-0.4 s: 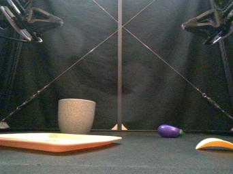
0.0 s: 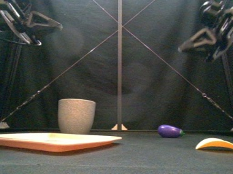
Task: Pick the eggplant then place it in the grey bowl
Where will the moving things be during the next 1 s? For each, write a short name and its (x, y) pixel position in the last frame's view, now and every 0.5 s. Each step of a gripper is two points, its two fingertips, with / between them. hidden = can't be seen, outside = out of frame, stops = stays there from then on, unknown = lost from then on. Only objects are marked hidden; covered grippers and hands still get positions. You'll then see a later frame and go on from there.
right gripper: (179, 49)/(180, 51) (178, 108)/(176, 102) (172, 125)/(166, 122)

